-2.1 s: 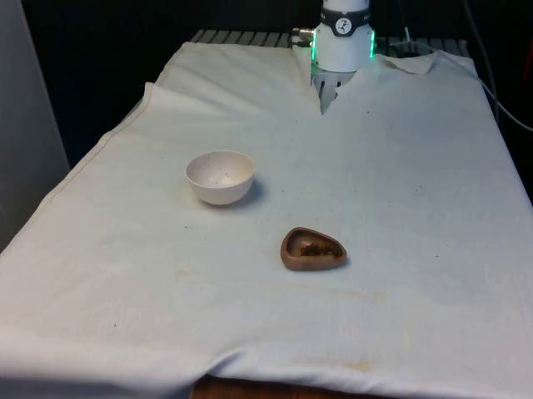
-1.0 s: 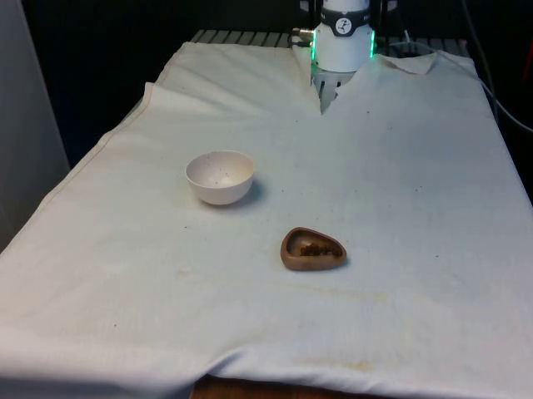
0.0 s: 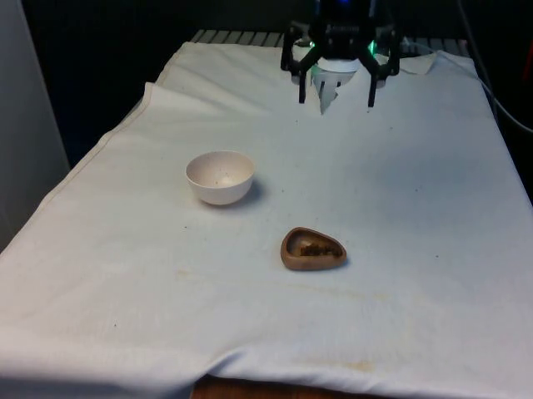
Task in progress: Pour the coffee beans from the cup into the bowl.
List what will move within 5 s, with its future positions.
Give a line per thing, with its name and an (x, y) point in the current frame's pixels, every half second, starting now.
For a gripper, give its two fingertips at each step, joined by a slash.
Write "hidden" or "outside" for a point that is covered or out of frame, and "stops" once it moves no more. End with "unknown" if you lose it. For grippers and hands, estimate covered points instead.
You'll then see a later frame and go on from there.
brown wooden cup: (312, 249) (312, 249) (312, 249) (312, 249) (312, 249) (312, 249) (312, 249) (295, 249) (290, 237) (285, 226) (281, 214)
coffee beans: (319, 250) (319, 250) (319, 250) (319, 250) (319, 250) (319, 250) (319, 250) (302, 249) (298, 237) (293, 226) (288, 215)
black two-finger gripper: (301, 101)/(371, 106) (283, 140)/(351, 144) (265, 178)/(331, 182) (254, 206)/(318, 211) (247, 227)/(310, 232) (242, 245)/(302, 249) (246, 254)/(296, 253) (261, 257)/(279, 253) (256, 244)/(275, 239) (251, 231)/(271, 226) (246, 219)/(266, 212)

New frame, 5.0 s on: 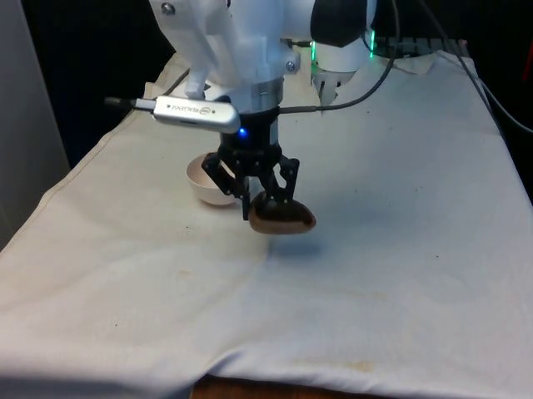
brown wooden cup: (281, 214) (265, 193) (253, 175) (244, 160) (235, 145) (221, 137) (204, 133) (192, 129) (180, 127) (172, 128) (171, 129)
coffee beans: (288, 215) (273, 195) (261, 177) (251, 162) (242, 147) (228, 138) (211, 135) (199, 131) (187, 129) (179, 129) (178, 130)
black two-finger gripper: (246, 219)/(266, 212) (231, 197)/(251, 190) (220, 179)/(240, 172) (211, 163)/(231, 156) (202, 147)/(222, 141) (189, 137)/(210, 132) (172, 132)/(194, 128) (160, 126)/(183, 123) (150, 121)/(172, 120) (142, 118)/(166, 119) (142, 117)/(166, 119)

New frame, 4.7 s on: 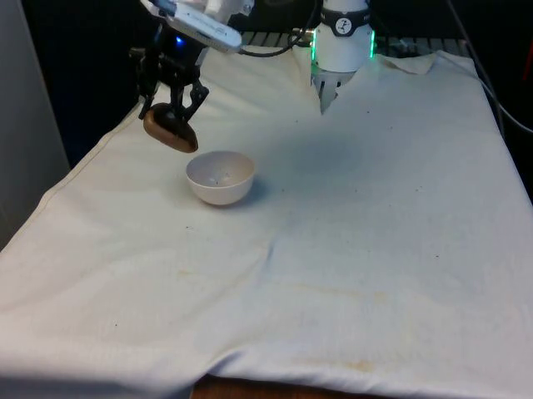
brown wooden cup: (170, 128) (172, 129) (176, 127) (187, 115) (195, 105) (199, 100) (199, 96) (197, 92) (206, 83) (213, 75) (216, 70)
coffee beans: (177, 130) (179, 131) (184, 129) (194, 117) (203, 110) (215, 125) (224, 164) (221, 185) stops
black two-finger gripper: (140, 117)/(164, 119) (144, 117)/(167, 119) (149, 114)/(171, 117) (160, 99)/(183, 104) (169, 87)/(192, 94) (176, 79)/(197, 86) (177, 71)/(198, 80) (180, 64)/(198, 75) (191, 53)/(208, 65) (202, 42)/(217, 56) (209, 37)/(222, 51)

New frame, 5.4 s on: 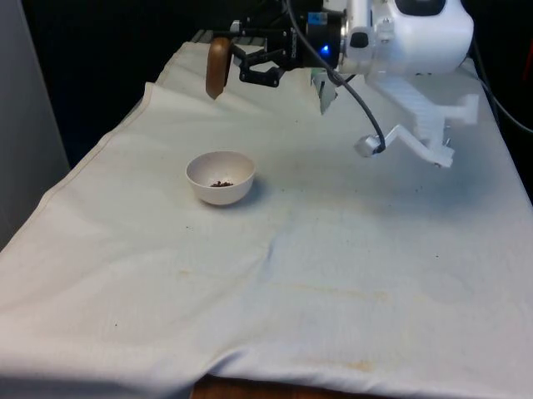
brown wooden cup: (219, 67) (222, 63) (224, 61) (224, 61) (229, 49) (235, 35) (239, 27) (241, 34) (239, 48) (236, 61) (234, 73)
black two-finger gripper: (214, 34)/(225, 48) (219, 29)/(230, 44) (222, 27)/(232, 41) (222, 27)/(232, 41) (226, 14)/(237, 29) (230, 1)/(242, 14) (232, 0)/(245, 6) (231, 1)/(245, 13) (228, 12)/(244, 27) (224, 26)/(240, 41) (221, 41)/(238, 53)

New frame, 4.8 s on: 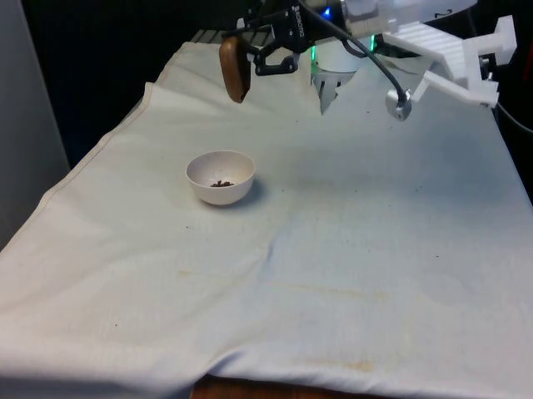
brown wooden cup: (235, 68) (234, 80) (233, 92) (232, 102) (232, 112) (232, 121) (233, 128) (233, 135) (233, 142) (234, 147) (236, 152)
black two-finger gripper: (222, 35)/(238, 48) (219, 49)/(237, 61) (216, 62)/(235, 73) (214, 74)/(234, 84) (213, 85)/(233, 95) (211, 96)/(233, 105) (210, 105)/(233, 113) (210, 113)/(234, 121) (210, 121)/(234, 129) (211, 128)/(235, 134) (212, 134)/(236, 140)

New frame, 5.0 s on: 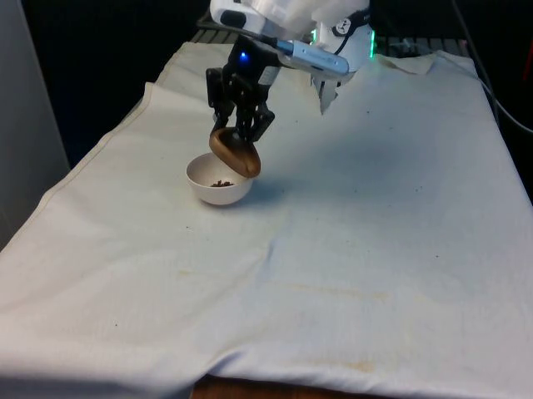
brown wooden cup: (236, 152) (237, 156) (239, 159) (252, 163) (275, 166) (301, 173) (325, 189) (341, 198) (343, 202) (343, 205) (343, 209)
black two-finger gripper: (212, 135)/(236, 140) (214, 140)/(238, 145) (217, 145)/(241, 150) (230, 149)/(253, 154) (253, 152)/(274, 158) (280, 160)/(300, 166) (302, 178)/(322, 183) (319, 187)/(337, 192) (315, 180)/(342, 189) (309, 172)/(345, 185) (303, 164)/(348, 180)

